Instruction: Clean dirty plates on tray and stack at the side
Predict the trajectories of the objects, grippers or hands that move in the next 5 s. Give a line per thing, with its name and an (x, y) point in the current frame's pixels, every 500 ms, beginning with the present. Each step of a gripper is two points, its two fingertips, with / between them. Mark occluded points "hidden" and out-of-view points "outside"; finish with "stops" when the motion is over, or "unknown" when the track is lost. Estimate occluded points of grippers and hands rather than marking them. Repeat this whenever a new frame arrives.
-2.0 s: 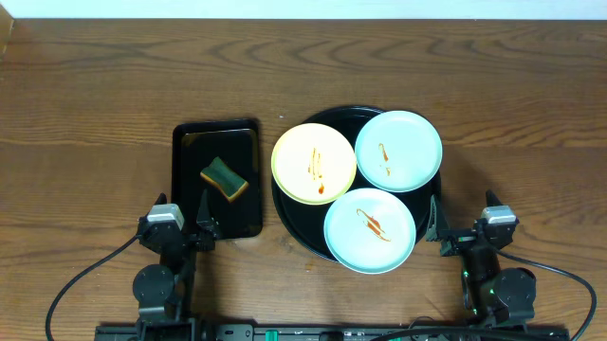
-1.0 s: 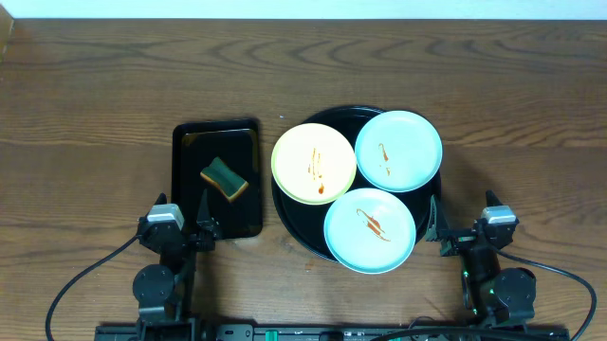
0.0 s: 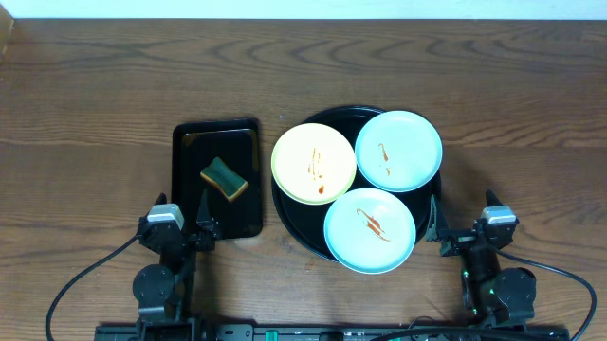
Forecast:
robot's left gripper: (165, 195)/(205, 192) (165, 196)/(205, 192) (169, 203)/(207, 197) (167, 195)/(206, 186) (172, 198)/(210, 189) (176, 174)/(212, 164) (190, 190)/(222, 179) (195, 197)/(226, 185) (199, 196)/(227, 184) (205, 187)/(225, 172) (207, 180)/(229, 165)
robot's right gripper: (434, 197)/(485, 192) (438, 195)/(489, 193) (437, 198)/(486, 198) (423, 197)/(470, 198) (411, 202)/(450, 202) (407, 211)/(435, 213) (405, 213)/(419, 214) (408, 219)/(414, 220) stops

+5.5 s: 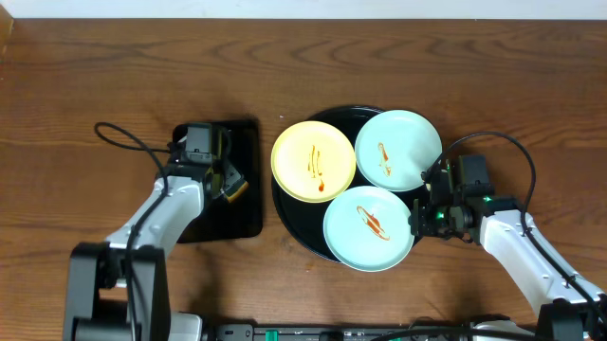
green and yellow sponge: (224, 179) (224, 181) (222, 182) (221, 184) (221, 184) (222, 184) (223, 182) (219, 164) (211, 130) (209, 121) (227, 142)
robot's left gripper: (208, 185)/(229, 170) (220, 180)/(222, 179) (215, 178)/(224, 178) (204, 178)/(234, 179) (208, 179)/(230, 177) (216, 181)/(223, 181) (219, 183)/(222, 182) (212, 158)/(214, 157) (204, 130)/(206, 129) (203, 126)/(205, 126) (215, 147)/(217, 146)

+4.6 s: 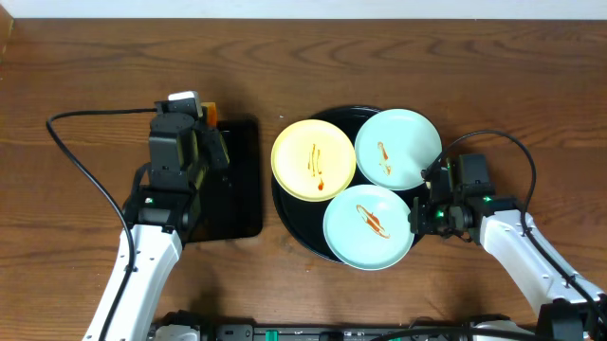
green and yellow sponge: (209, 121) (233, 150) (261, 164) (275, 159) (297, 163) (355, 206) (376, 194) (375, 210) (370, 220) (359, 210) (358, 210)
yellow plate: (313, 160) (313, 159) (314, 158) (316, 157) (317, 156) (317, 156) (317, 156) (314, 149) (314, 139) (320, 124) (320, 124)
light blue plate: (369, 227) (368, 226) (368, 226) (368, 226) (368, 225) (368, 225) (368, 225) (362, 221) (353, 215) (340, 205) (340, 205)
robot's left gripper: (203, 126)/(205, 126) (229, 156)/(232, 155) (262, 171)/(264, 171) (271, 171)/(274, 171) (295, 153)/(297, 153) (352, 202)/(354, 203) (374, 194)/(376, 194) (392, 222)/(394, 222) (367, 213)/(369, 213) (358, 206)/(360, 206) (357, 206)/(359, 206)
robot's right gripper: (410, 217)/(410, 217) (410, 217)/(410, 217) (410, 217)/(410, 217) (410, 217)/(410, 217) (410, 217)/(410, 217) (410, 217)/(410, 217) (410, 217)/(410, 217) (410, 217)/(410, 217) (410, 218)/(410, 218) (400, 213)/(407, 214) (384, 210)/(389, 210)

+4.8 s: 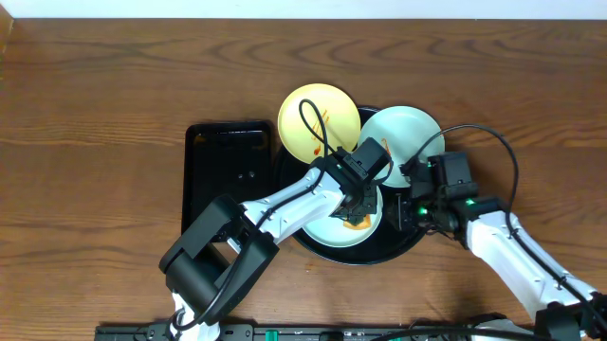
green and yellow sponge: (358, 210) (358, 210) (356, 210) (354, 209) (354, 209) (354, 209) (348, 207) (319, 194) (290, 181) (260, 170) (268, 171)
robot's left gripper: (357, 206)/(359, 206) (357, 206)/(359, 206) (356, 206)/(358, 206) (353, 205)/(355, 205) (353, 205)/(355, 205) (353, 205)/(355, 205) (349, 201)/(351, 200) (313, 197)/(315, 197) (291, 179)/(294, 179) (247, 162)/(249, 162) (225, 166)/(227, 165)
robot's right gripper: (385, 210)/(392, 210) (384, 206)/(391, 206) (380, 208)/(385, 209) (372, 203)/(381, 204) (372, 203)/(380, 204) (372, 209)/(372, 209) (374, 208)/(374, 208) (374, 209)/(374, 209) (374, 209)/(374, 209) (380, 210)/(380, 210) (395, 207)/(395, 207)

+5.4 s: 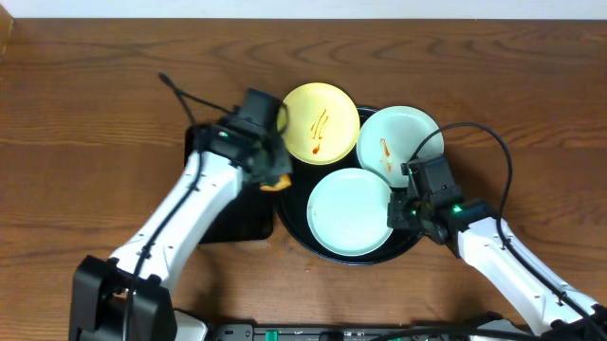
green and yellow sponge: (274, 171) (323, 204) (322, 204) hidden hidden hidden (316, 200) (314, 199) (313, 198) (313, 198) (311, 203)
light blue plate: (351, 212) (351, 212) (347, 210) (342, 207) (340, 206) (339, 206) (339, 206) (337, 204) (335, 204) (335, 204) (339, 209)
robot's left gripper: (271, 164)/(273, 164) (325, 198)/(327, 198) (326, 202)/(328, 202) (313, 194)/(315, 194) (299, 176)/(301, 177) (311, 180)/(313, 180) (312, 192)/(314, 193) (307, 192)/(309, 193) (306, 192)/(308, 192) (306, 192)/(308, 192) (301, 195)/(303, 196)
robot's right gripper: (394, 208)/(394, 208) (394, 209)/(394, 209) (395, 210)/(395, 210) (397, 212)/(397, 212) (390, 206)/(394, 206) (384, 206)/(392, 207) (377, 208)/(385, 208) (380, 208)/(381, 208) (375, 206)/(379, 206) (375, 206)/(377, 206) (383, 209)/(383, 209)

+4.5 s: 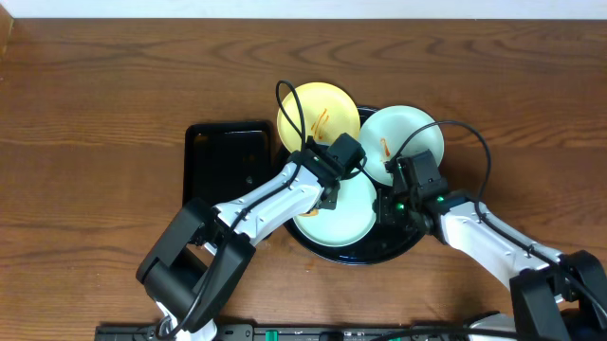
green and yellow sponge: (313, 198) (311, 203) hidden hidden (252, 165) (238, 163) stops
yellow plate: (319, 123) (314, 126) (311, 129) stops
light blue plate: (335, 204) (339, 209) (353, 210) (370, 201) (386, 194) (389, 192) (384, 190) stops
robot's left gripper: (306, 192)/(308, 192) (301, 195)/(303, 196) (286, 172)/(288, 172) (250, 160)/(253, 159) (241, 158)/(243, 157) (225, 155)/(227, 154) stops
robot's right gripper: (375, 206)/(377, 206) (383, 209)/(383, 209) (396, 206)/(396, 206) (415, 211)/(415, 211) (425, 180)/(425, 180) (423, 157)/(423, 157) (421, 154)/(426, 152) (436, 165)/(457, 164) (416, 180)/(439, 178) (420, 185)/(425, 185) (423, 186)/(423, 186)

